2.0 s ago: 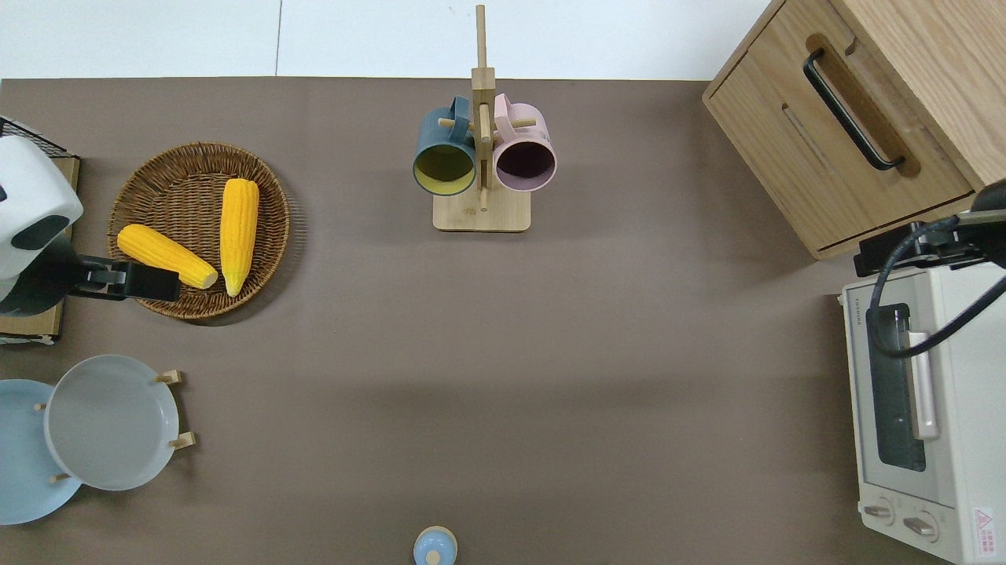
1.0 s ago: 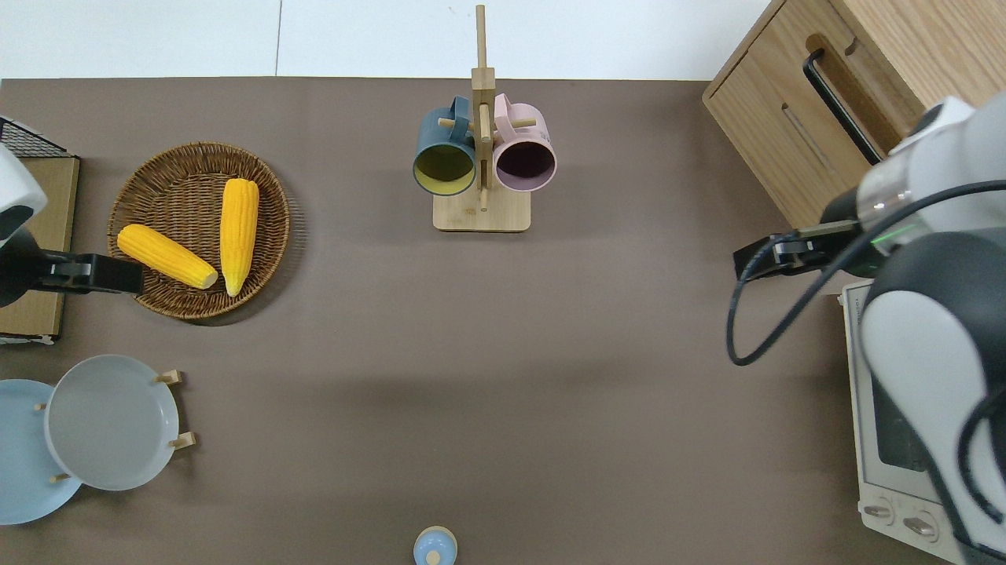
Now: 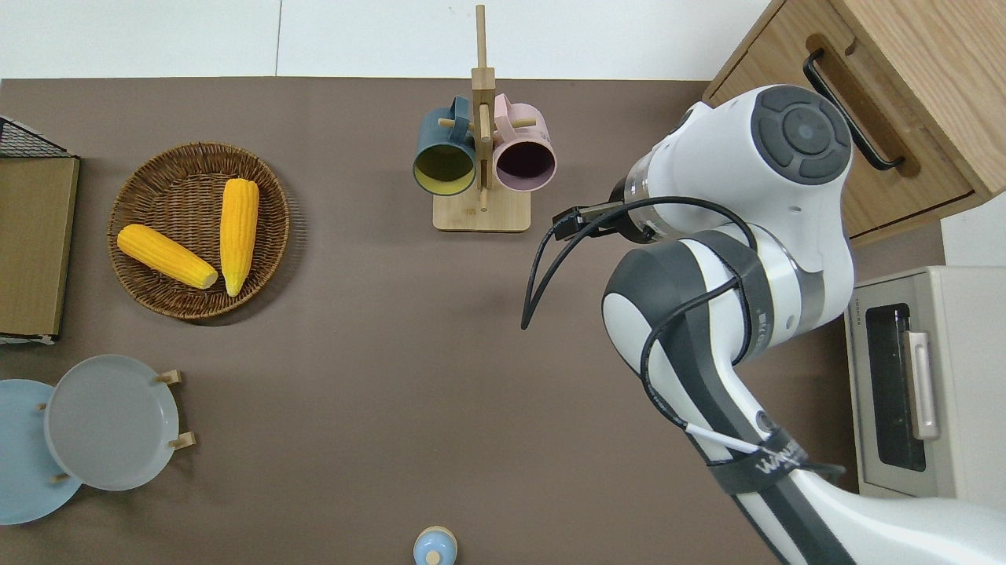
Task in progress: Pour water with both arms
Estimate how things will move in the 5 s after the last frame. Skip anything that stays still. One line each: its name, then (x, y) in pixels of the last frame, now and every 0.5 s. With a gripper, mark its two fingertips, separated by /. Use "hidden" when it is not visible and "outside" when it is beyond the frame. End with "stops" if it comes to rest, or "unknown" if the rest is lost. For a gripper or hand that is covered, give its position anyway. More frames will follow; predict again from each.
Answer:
pink mug: (523, 148) (523, 148) (523, 148) (524, 147) (526, 144) (531, 143) (563, 145) (617, 156) (641, 244) (557, 317) (450, 346)
clear water bottle: hidden hidden hidden hidden hidden hidden hidden hidden hidden (13, 279) (57, 297)
right gripper: (558, 232)/(555, 218) (528, 213)/(526, 197) (527, 183)/(537, 170) (527, 165)/(547, 162) (529, 163)/(550, 160) (534, 163)/(554, 160) (566, 165)/(586, 162) (622, 175)/(642, 172) (645, 251)/(665, 246) (560, 305)/(578, 296) (451, 332)/(466, 321)

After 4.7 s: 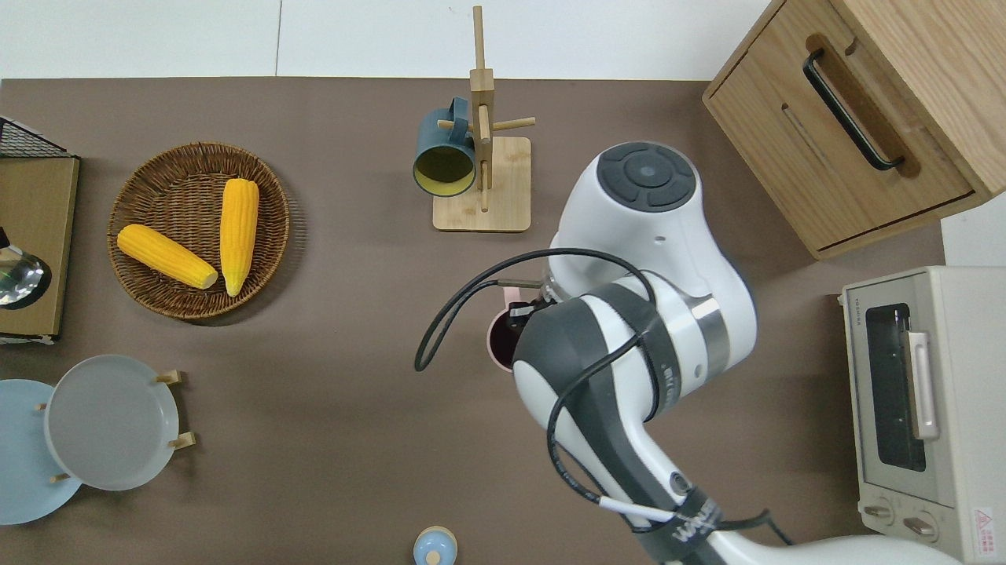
pink mug: (519, 334) (415, 352) (383, 359) (381, 354) stops
clear water bottle: (13, 279) (79, 306) (137, 323) (150, 334) (156, 336) (190, 348) (264, 366) hidden hidden hidden hidden
left gripper: outside (82, 311)/(91, 276) (136, 333)/(149, 298) (148, 348)/(161, 311) (154, 350)/(167, 314) (187, 362)/(206, 328) (256, 383)/(281, 347) (281, 407)/(317, 386) (307, 432)/(352, 425) (326, 439)/(376, 437) (341, 443)/(392, 444)
right gripper: (520, 320)/(538, 311) (416, 338)/(430, 325) (383, 347)/(397, 335) (379, 344)/(393, 331) (371, 336)/(399, 325) (382, 317)/(412, 310) (494, 295)/(506, 270) (655, 293)/(662, 272) (816, 292)/(817, 273) (839, 308)/(841, 291) (836, 309)/(839, 292)

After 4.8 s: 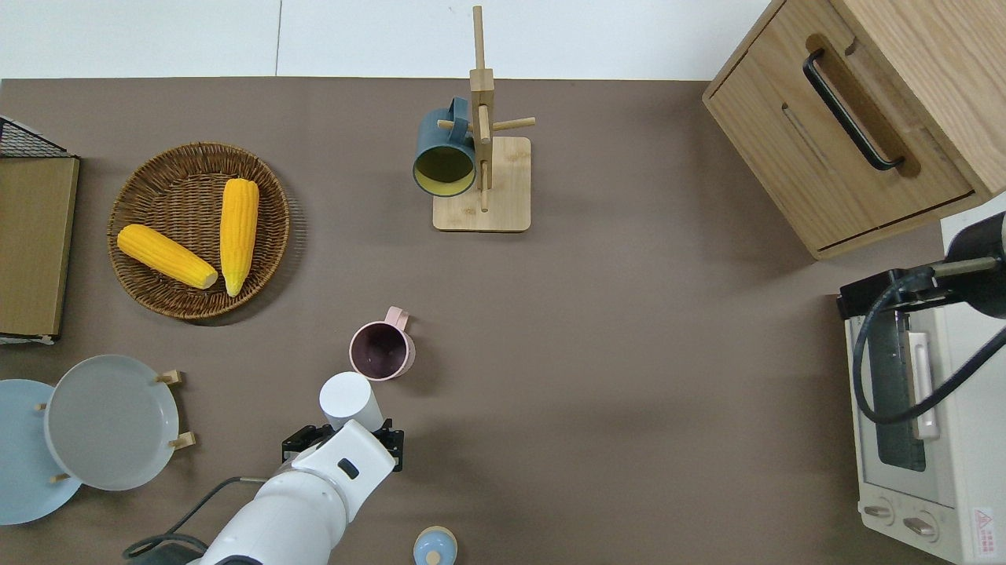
clear water bottle: hidden (369, 460) (371, 457) (367, 448) stops
left gripper: (338, 443)/(388, 443) (345, 444)/(397, 447) (346, 439)/(398, 441) (343, 429)/(395, 429) (341, 426)/(393, 426) stops

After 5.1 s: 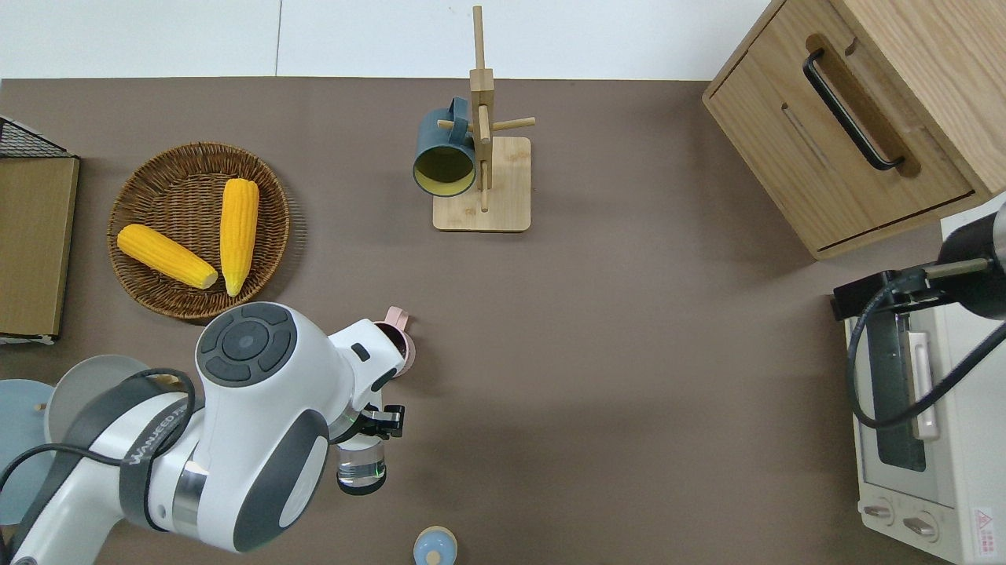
clear water bottle: (362, 443) (367, 459) hidden (317, 422) (225, 353) hidden hidden hidden hidden hidden hidden
left gripper: (340, 421)/(393, 422) (344, 441)/(396, 444) (343, 438)/(394, 440) (296, 418)/(340, 405) (215, 364)/(242, 330) outside outside outside outside outside outside

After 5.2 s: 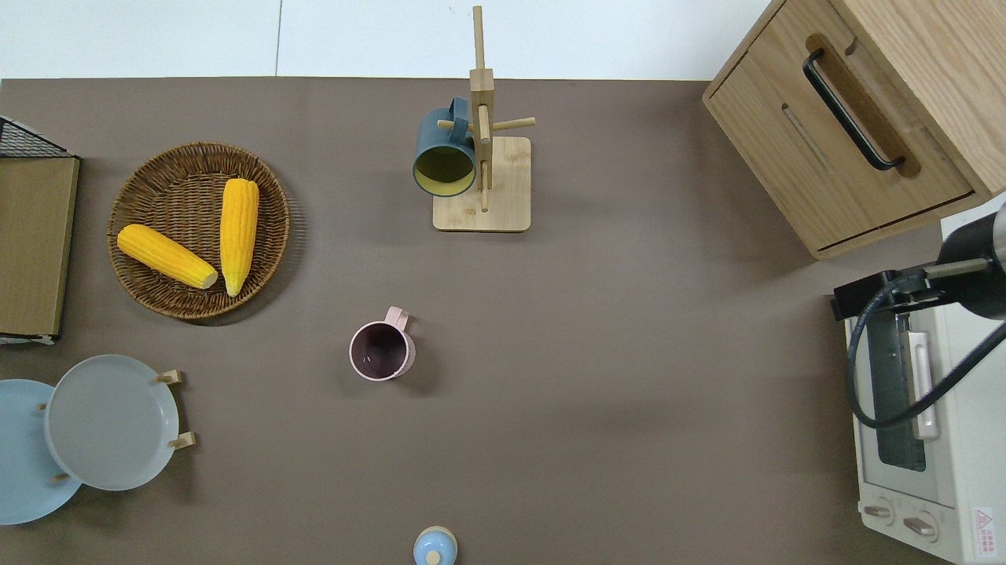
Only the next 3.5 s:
left gripper: outside outside outside outside outside outside (129, 295)/(123, 278) (200, 305)/(201, 290)

